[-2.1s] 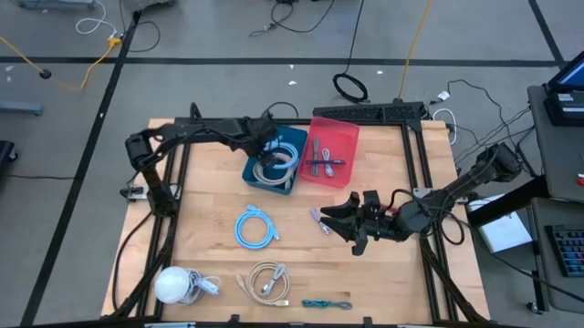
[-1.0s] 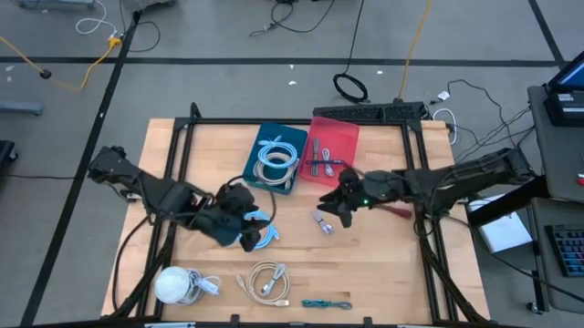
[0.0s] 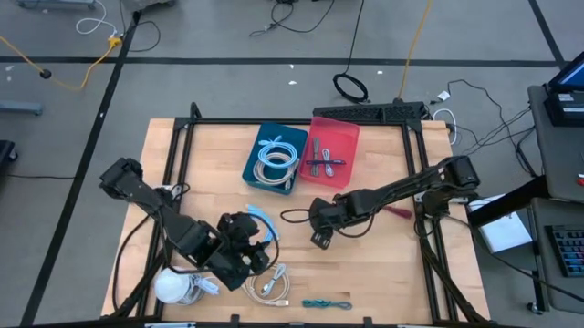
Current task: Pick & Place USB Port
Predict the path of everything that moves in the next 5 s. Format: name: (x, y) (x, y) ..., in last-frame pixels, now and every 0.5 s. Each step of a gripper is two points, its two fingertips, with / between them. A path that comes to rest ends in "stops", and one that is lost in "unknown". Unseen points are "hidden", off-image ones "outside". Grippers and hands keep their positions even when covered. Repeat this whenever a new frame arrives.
small lavender USB cable: hidden hidden hidden (300, 201) hidden (347, 162) (347, 162) (348, 162) (348, 162) hidden (348, 162)
robot's left gripper: (260, 230)/(271, 241) (257, 240)/(267, 251) (257, 241)/(267, 251) (258, 238)/(268, 248) (257, 240)/(268, 250) (257, 240)/(267, 250) (256, 240)/(267, 250) (256, 239)/(267, 249) (258, 236)/(269, 246) (258, 236)/(269, 247) (244, 257)/(248, 273)
robot's right gripper: (318, 229)/(324, 221) (318, 228)/(323, 220) (309, 234)/(310, 233) (315, 151)/(317, 150) (340, 138)/(341, 138) (344, 153)/(345, 153) (338, 155)/(344, 155) (301, 132)/(304, 132) (355, 123)/(345, 119) (325, 191)/(321, 182) (353, 227)/(350, 218)

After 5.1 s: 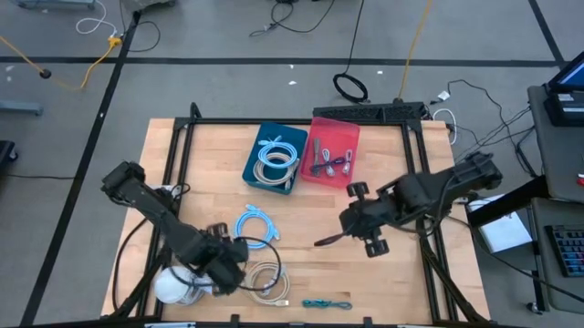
coiled light blue cable: (255, 228) (255, 228) (255, 227) (255, 226) (255, 224) (261, 180) (273, 144) (273, 167) stops
robot's left gripper: (230, 251)/(232, 267) (245, 238)/(241, 251) (247, 234)/(242, 247) (251, 237)/(248, 250) (251, 247)/(251, 249) (260, 199)/(261, 200) (284, 150)/(285, 151) (286, 177)/(287, 178) (280, 174)/(286, 178) (272, 152)/(282, 158) (265, 233)/(269, 247)
robot's right gripper: (352, 230)/(349, 221) (327, 218)/(328, 209) (320, 225)/(321, 217) (330, 227)/(330, 218) (328, 228)/(328, 219) (324, 230)/(325, 221) (320, 227)/(320, 218) (321, 232)/(321, 223) stops

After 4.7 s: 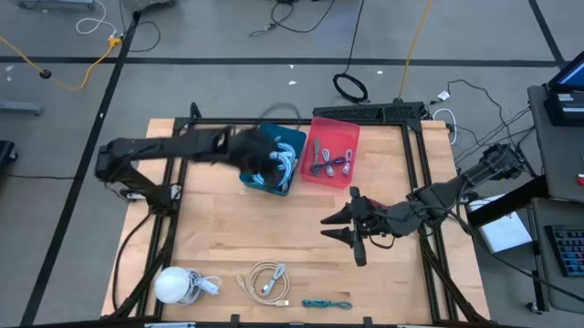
bundled white USB cable: (274, 279) (274, 279) (274, 279) (274, 279) hidden hidden hidden hidden (312, 146) (313, 144) (300, 148)
robot's left gripper: (279, 166)/(286, 176) (259, 252)/(265, 266) (256, 268)/(263, 281) (268, 271)/(274, 285) (270, 272)/(276, 285) (269, 280)/(270, 281) (286, 238)/(286, 239) (294, 169)/(295, 170) (322, 156)/(322, 157) (316, 148)/(317, 149) (298, 150)/(298, 151)
robot's right gripper: (321, 232)/(321, 224) (324, 231)/(324, 223) (330, 221)/(331, 214) (330, 222)/(332, 215) (328, 222)/(330, 215) (328, 222)/(330, 215) (323, 226)/(324, 218) (322, 228)/(323, 220) (320, 214)/(323, 207) (326, 177)/(331, 172) (304, 151)/(312, 146)

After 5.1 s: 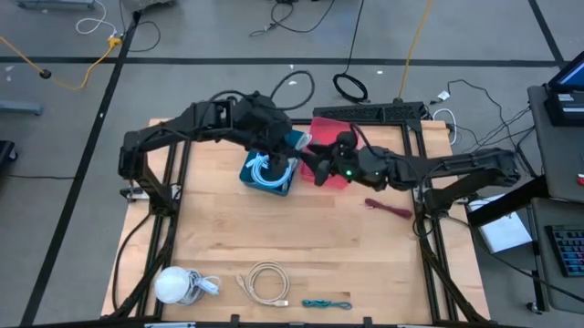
robot's left gripper: (298, 152)/(298, 154) (297, 168)/(297, 169) (298, 165)/(298, 167) (296, 164)/(297, 166) (246, 152)/(252, 167) (236, 150)/(242, 162) (232, 155)/(238, 167) (233, 161)/(239, 173) stops
robot's right gripper: (299, 153)/(307, 147) (290, 157)/(295, 151) (291, 155)/(292, 155) (291, 155)/(291, 154) (296, 140)/(296, 140) (315, 129)/(316, 128) (329, 159)/(329, 158) (333, 172)/(333, 171) (345, 173)/(343, 168) (338, 153)/(338, 142) (284, 132)/(294, 124)

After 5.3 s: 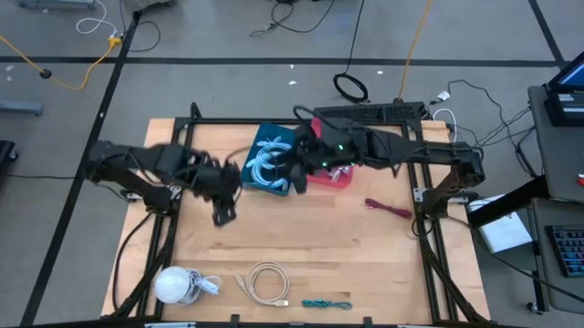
bundled dark red cable: (389, 209) (389, 209) (389, 209) (389, 209) (389, 209) (385, 211) (365, 189) (342, 160) (329, 159) stops
robot's left gripper: (232, 191)/(236, 204) (255, 258)/(257, 268) (280, 288)/(283, 300) (283, 289)/(287, 300) (285, 286)/(289, 297) (287, 283)/(291, 294) (289, 282)/(292, 294) (278, 262)/(280, 276) (251, 237)/(252, 251) (248, 232)/(251, 246) (251, 225)/(254, 239)
robot's right gripper: (268, 171)/(272, 161) (299, 244)/(293, 228) (372, 264)/(374, 248) (395, 225)/(399, 214) (392, 217)/(396, 207) (396, 216)/(396, 215) (342, 217)/(342, 217) (335, 147)/(335, 147) (328, 166)/(328, 166) (327, 161)/(331, 162) (308, 134)/(310, 135)

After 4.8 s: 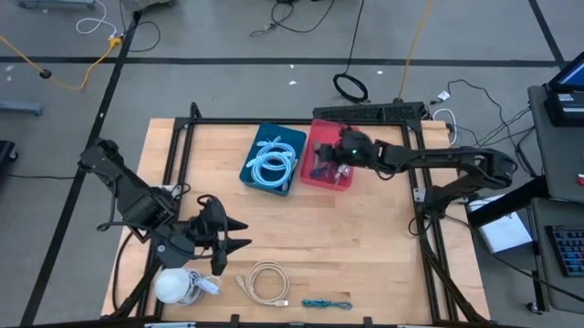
bundled teal cable: (327, 304) (327, 304) (327, 304) (327, 304) (327, 304) (327, 304) (327, 304) (327, 304) (324, 277) (316, 210) (309, 157)
robot's left gripper: (249, 227)/(253, 241) (251, 224)/(255, 238) (255, 223)/(258, 236) (270, 241)/(272, 254) (288, 275)/(291, 287) (284, 287)/(286, 300) (282, 290)/(284, 303) (281, 291)/(284, 303) (280, 292)/(282, 305) (280, 288)/(283, 301) (261, 245)/(266, 258)
robot's right gripper: (316, 151)/(320, 152) (310, 142)/(308, 140) (308, 200)/(305, 192) (344, 287)/(341, 274) (347, 317)/(345, 305) (337, 309)/(336, 298) (331, 309)/(330, 297) (336, 309)/(335, 299) (332, 298)/(332, 293) (300, 256)/(300, 256) (314, 148)/(314, 148)

